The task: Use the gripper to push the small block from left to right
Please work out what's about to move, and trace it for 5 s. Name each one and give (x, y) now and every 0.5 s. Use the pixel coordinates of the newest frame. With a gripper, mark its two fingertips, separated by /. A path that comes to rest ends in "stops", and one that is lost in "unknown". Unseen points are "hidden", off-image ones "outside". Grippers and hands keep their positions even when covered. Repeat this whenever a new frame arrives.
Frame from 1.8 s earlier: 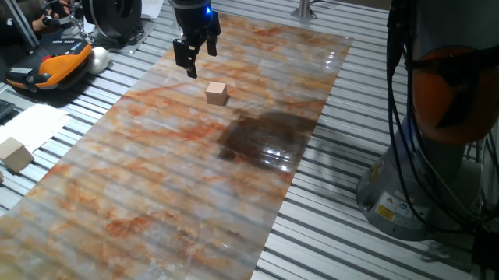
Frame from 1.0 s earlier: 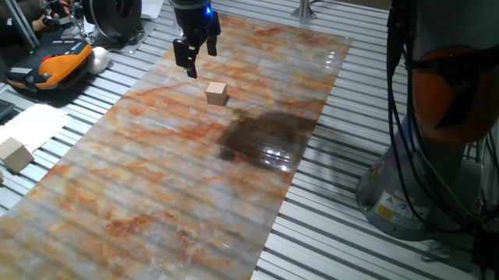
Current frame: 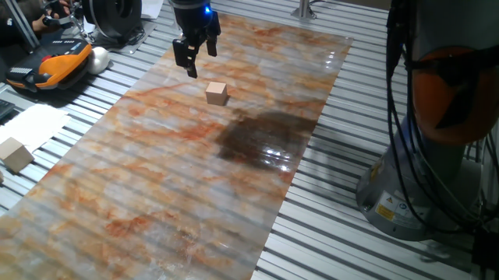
gripper: (193, 75)/(212, 55) (197, 74)/(210, 62) (202, 72)/(207, 67) stops

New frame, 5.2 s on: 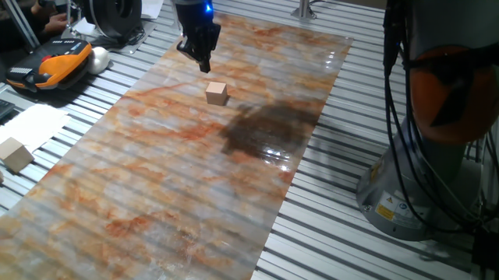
gripper: (205, 70)/(205, 70) (206, 70)/(206, 70) (206, 70)/(206, 70) (207, 65)/(207, 65) (209, 53)/(209, 53) (219, 44)/(219, 44) (226, 37)/(226, 37) (226, 37)/(226, 37) (231, 36)/(231, 36) (242, 32)/(242, 32) (234, 37)/(234, 37)

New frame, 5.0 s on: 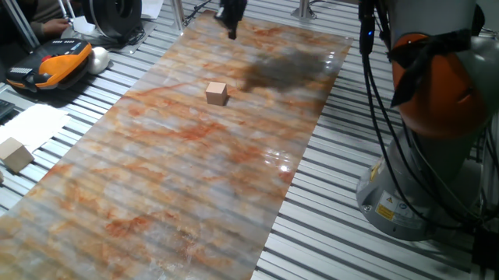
gripper: (233, 37)/(233, 37) (224, 42)/(224, 42) (224, 42)/(224, 42) (224, 42)/(224, 42) (224, 41)/(224, 41) (224, 41)/(224, 41) (225, 44)/(225, 44) (217, 51)/(217, 51) (214, 62)/(214, 62) (215, 71)/(215, 71) (217, 76)/(217, 76)

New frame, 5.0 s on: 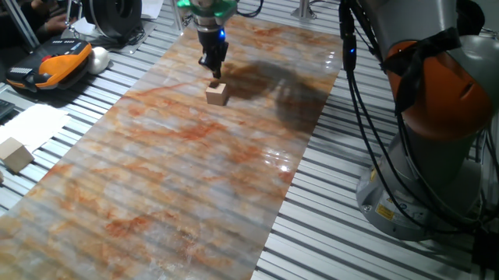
small wooden block: (217, 93) (217, 93) (215, 96) (214, 96) (211, 99) (209, 102) (206, 108) (203, 111) (200, 116) (196, 120) (193, 124)
gripper: (217, 76)/(217, 76) (219, 83)/(219, 83) (219, 88)/(219, 88) (217, 90)/(217, 90) (213, 91)/(213, 91) (210, 93)/(210, 93) (207, 97)/(207, 97) (207, 104)/(207, 104) (204, 106)/(204, 106) (200, 109)/(200, 109) (197, 113)/(197, 113)

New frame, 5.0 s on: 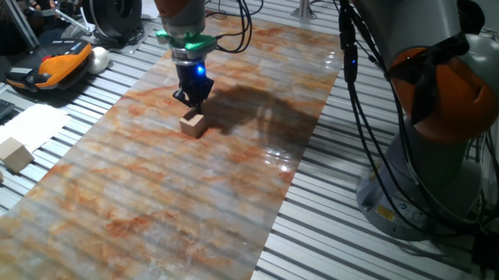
small wooden block: (193, 124) (187, 129) (182, 134) (179, 138) (175, 142) (173, 145) stops
gripper: (197, 114)/(197, 114) (192, 118)/(192, 118) (188, 124)/(188, 124) (185, 128)/(185, 128) (182, 131)/(182, 131) (180, 134)/(180, 134) (180, 135)/(180, 135) (180, 133)/(180, 133) (180, 124)/(180, 124) (179, 98)/(179, 98) (182, 74)/(182, 74)

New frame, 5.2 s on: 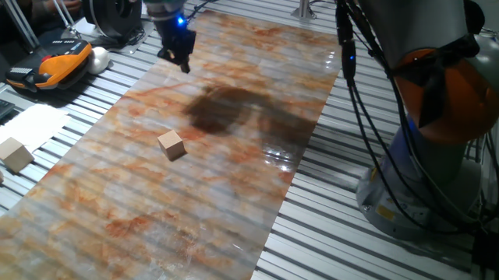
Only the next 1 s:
gripper: (186, 70)/(186, 70) (195, 66)/(195, 66) (198, 66)/(198, 66)

